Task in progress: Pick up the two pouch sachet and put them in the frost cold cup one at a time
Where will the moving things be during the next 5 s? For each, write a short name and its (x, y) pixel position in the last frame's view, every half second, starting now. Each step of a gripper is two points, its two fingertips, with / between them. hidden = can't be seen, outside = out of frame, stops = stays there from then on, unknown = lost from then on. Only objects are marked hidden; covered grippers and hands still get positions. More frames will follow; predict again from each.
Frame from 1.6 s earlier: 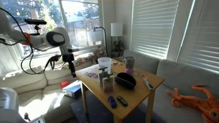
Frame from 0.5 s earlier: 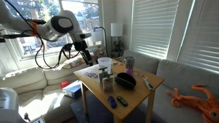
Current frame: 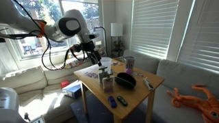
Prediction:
grey pouch with green cap: (103, 77) (103, 77) (103, 76) (103, 75) (102, 67) (99, 54) (99, 52) (100, 51) (100, 52) (101, 53) (101, 55)
gripper: (100, 66)/(95, 64) (105, 69)/(98, 67) (104, 71)/(101, 69) (104, 68)/(102, 68) (101, 62)/(100, 62) (97, 45)/(96, 45) (97, 44)/(96, 45) (98, 42)/(97, 43) (99, 46)/(98, 46) (100, 46)/(98, 46) (100, 49)/(99, 49)

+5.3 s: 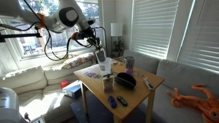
grey pouch with green cap: (101, 55) (101, 57) (101, 60) (102, 63) (104, 65) (106, 67) stops
gripper: (100, 49)/(99, 49) (99, 50)/(98, 50) (100, 54)/(99, 53) (101, 56)/(100, 55) (102, 56)/(98, 55) (106, 52)/(99, 50) (109, 57)/(105, 54) (107, 69)/(105, 65) (107, 71)/(105, 66) (112, 77)/(110, 72) (113, 79)/(111, 76)

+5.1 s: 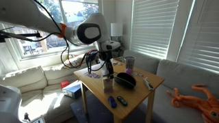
cream and purple pouch with green cap: (108, 84) (109, 82) (109, 73) (110, 64) (111, 58) (109, 51) (106, 50) (106, 51) (106, 53) (107, 57) (107, 64)
gripper: (113, 78)/(112, 77) (114, 74)/(114, 74) (115, 66)/(115, 66) (111, 50)/(111, 50) (112, 51)/(112, 51) (110, 44)/(110, 44) (105, 42)/(105, 42) (106, 45)/(106, 45) (107, 47)/(106, 47) (107, 48)/(107, 48) (109, 49)/(105, 49)

